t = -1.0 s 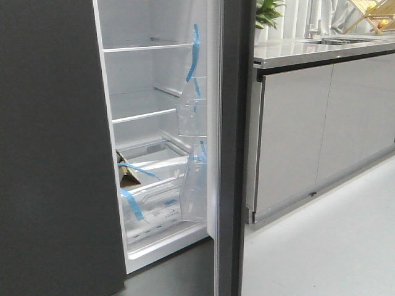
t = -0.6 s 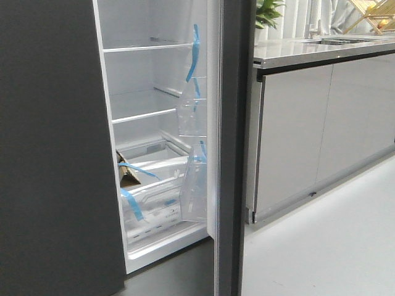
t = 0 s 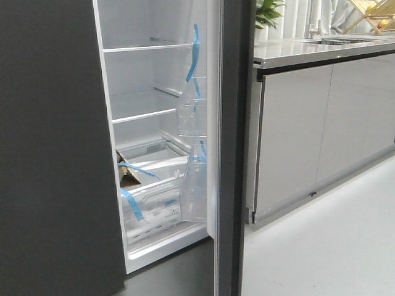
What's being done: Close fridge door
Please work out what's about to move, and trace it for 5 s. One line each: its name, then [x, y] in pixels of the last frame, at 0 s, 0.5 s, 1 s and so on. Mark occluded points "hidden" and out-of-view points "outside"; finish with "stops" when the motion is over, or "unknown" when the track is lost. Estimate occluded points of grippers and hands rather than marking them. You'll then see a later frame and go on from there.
dark grey fridge door: [223, 143] [223, 143] [189, 148] [193, 150] [213, 151] [238, 151] [238, 151] [238, 151] [256, 151] stops

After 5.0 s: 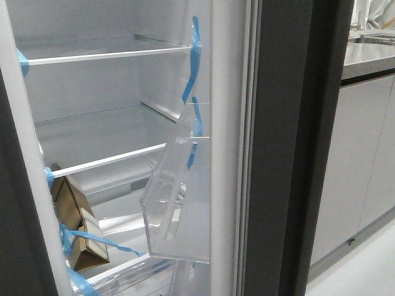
dark grey fridge door: [256, 151] [256, 151] [256, 151] [199, 148] [158, 146] [149, 146] [142, 146] stops

